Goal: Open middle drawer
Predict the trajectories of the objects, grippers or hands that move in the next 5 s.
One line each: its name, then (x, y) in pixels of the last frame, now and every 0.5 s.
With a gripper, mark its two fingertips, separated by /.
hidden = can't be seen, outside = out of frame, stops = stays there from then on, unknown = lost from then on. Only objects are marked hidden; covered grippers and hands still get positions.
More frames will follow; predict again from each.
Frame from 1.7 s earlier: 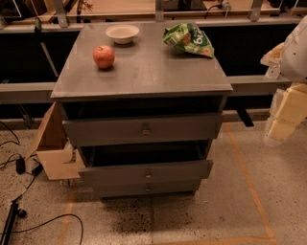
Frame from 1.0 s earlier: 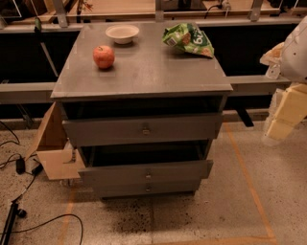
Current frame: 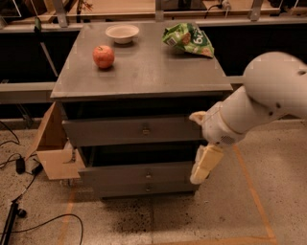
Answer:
robot gripper: (189, 117)/(195, 182) (177, 130)/(186, 191) (176, 138)/(188, 195) (181, 144)/(195, 195) (183, 148)/(198, 195) (182, 151)/(198, 194) (182, 152)/(196, 193) (184, 154)/(194, 190) (183, 158)/(188, 182) (183, 161)/(184, 176) (183, 163)/(184, 176)

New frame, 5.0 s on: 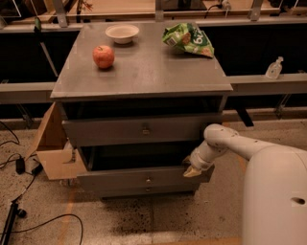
robot gripper: (183, 163)/(184, 176) (183, 166)/(185, 179) (183, 169)/(186, 181) (184, 171)/(189, 190) (184, 172)/(198, 208) (185, 171)/(202, 212) (186, 173)/(196, 197) (189, 179)/(191, 185) (189, 176)/(191, 179) (188, 169)/(190, 171) (186, 165)/(189, 167)

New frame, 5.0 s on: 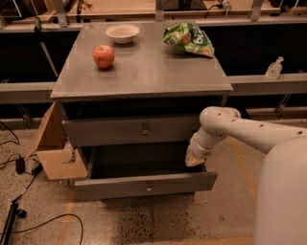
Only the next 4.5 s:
grey wooden drawer: (146, 171) (146, 171) (146, 171) (146, 171) (146, 173) (147, 177) (147, 181) (148, 184) (148, 185) (148, 187)
robot gripper: (186, 165)/(189, 167) (184, 166)/(186, 168) (183, 169)/(185, 171) (182, 173)/(185, 175) (183, 176)/(185, 178) (182, 181)/(185, 183) (182, 188)/(185, 190) (183, 195)/(185, 197) (184, 196)/(186, 198) (185, 194)/(188, 196)

